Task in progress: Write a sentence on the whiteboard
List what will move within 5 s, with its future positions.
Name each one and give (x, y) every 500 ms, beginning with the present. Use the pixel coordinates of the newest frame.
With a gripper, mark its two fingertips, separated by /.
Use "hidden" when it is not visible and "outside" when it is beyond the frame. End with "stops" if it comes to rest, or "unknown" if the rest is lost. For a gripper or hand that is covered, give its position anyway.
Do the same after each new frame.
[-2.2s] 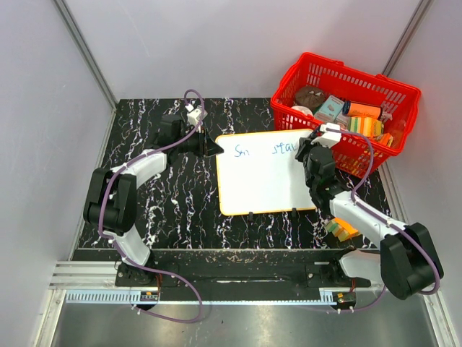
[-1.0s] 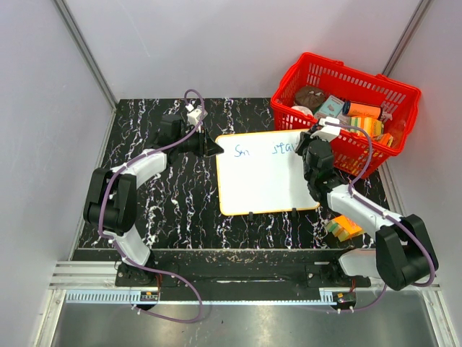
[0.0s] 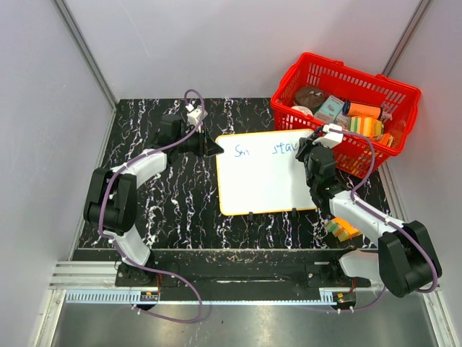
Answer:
blue marker: (308, 140) (310, 144) (312, 146) (313, 146) (306, 147) (280, 150) (257, 153) (247, 155) (246, 156) (247, 157) (249, 158)
robot's right gripper: (304, 139)/(305, 140) (304, 145)/(305, 145) (305, 149)/(305, 149) (306, 147)/(307, 147) (301, 148)/(302, 148) (273, 151)/(273, 151) (246, 158)/(246, 158) stops

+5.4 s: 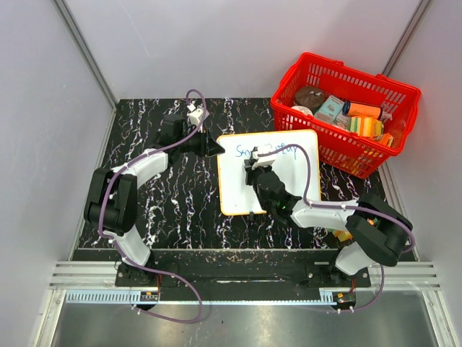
blue marker: (250, 159) (253, 162) (253, 161) (253, 158) (254, 157) (258, 154) (261, 152) (265, 154) (265, 157) (262, 158) (261, 158)
robot's right gripper: (249, 159)/(249, 159) (251, 165)/(251, 165) (251, 163)/(251, 163) (250, 160)/(251, 159) (248, 159)/(249, 159) (248, 160)/(249, 160) (254, 155)/(254, 155) (267, 152)/(268, 152) (260, 155)/(260, 155) stops

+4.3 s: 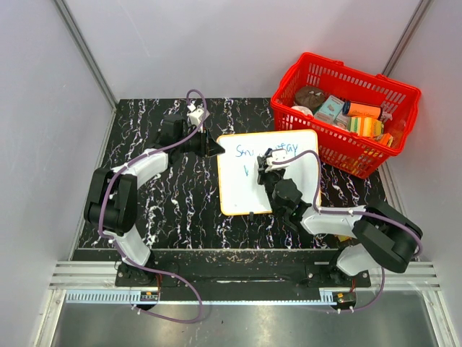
blue marker: (263, 159) (261, 158) (261, 158) (263, 160) (264, 163) (265, 165) (263, 162) (265, 158) (270, 159) (272, 163) (275, 156)
robot's right gripper: (261, 156)/(262, 156) (259, 155)/(260, 154) (259, 155)/(260, 155) (261, 159)/(261, 158) (262, 163)/(262, 163) (261, 166)/(262, 166) (260, 162)/(261, 162) (263, 157)/(264, 156) (267, 159)/(267, 159) (269, 163)/(269, 163) (271, 156)/(272, 156)

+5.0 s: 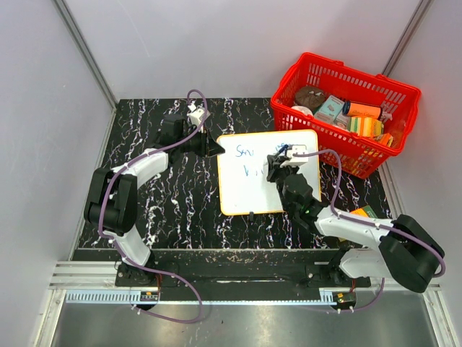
blue marker: (275, 155) (274, 155) (274, 155) (274, 157) (275, 160) (275, 157) (276, 155) (278, 156) (279, 157) (281, 159) (284, 165)
robot's right gripper: (271, 155)/(272, 155) (272, 155)/(272, 155) (270, 156)/(271, 156) (269, 160)/(270, 160) (272, 162)/(272, 162) (272, 156)/(273, 156) (274, 154)/(274, 154) (275, 156)/(275, 156) (275, 156)/(276, 156) (277, 162)/(277, 162) (279, 168)/(279, 168)

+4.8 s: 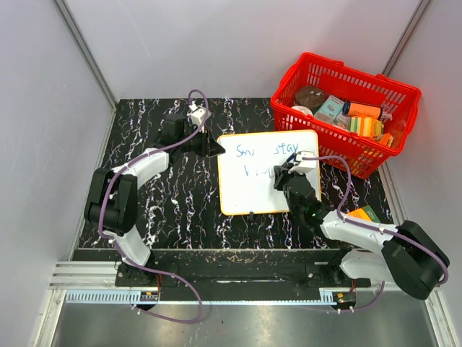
blue marker: (284, 164) (285, 167) (279, 158) (278, 155) (279, 153) (282, 155) (282, 156) stops
robot's right gripper: (278, 167)/(279, 167) (280, 169)/(281, 169) (275, 159)/(276, 159) (275, 155)/(276, 155) (275, 154)/(276, 154) (279, 155)/(279, 155) (279, 158)/(279, 158) (278, 157)/(279, 157) (282, 158)/(283, 158) stops

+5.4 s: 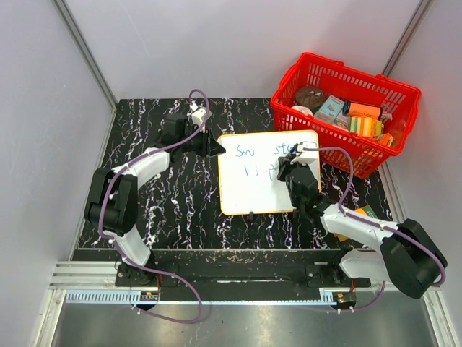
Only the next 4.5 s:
blue marker: (286, 156) (290, 155) (290, 153) (290, 155) (290, 157) (290, 159) (293, 163) (297, 166) (302, 163) (303, 163)
robot's left gripper: (222, 149)/(224, 150) (222, 149)/(224, 151) (222, 150)/(225, 151) (222, 156)/(223, 157) (221, 160)/(223, 161) (216, 163)/(224, 167) (214, 161)/(222, 164) (213, 154)/(221, 157) (224, 142)/(230, 145) (238, 146)/(238, 146)
robot's right gripper: (283, 158)/(283, 158) (288, 155)/(288, 155) (285, 153)/(286, 153) (283, 155)/(284, 155) (284, 157)/(285, 157) (284, 160)/(285, 160) (285, 164)/(286, 164) (290, 167)/(291, 167) (294, 163)/(295, 163) (295, 164)/(296, 164)

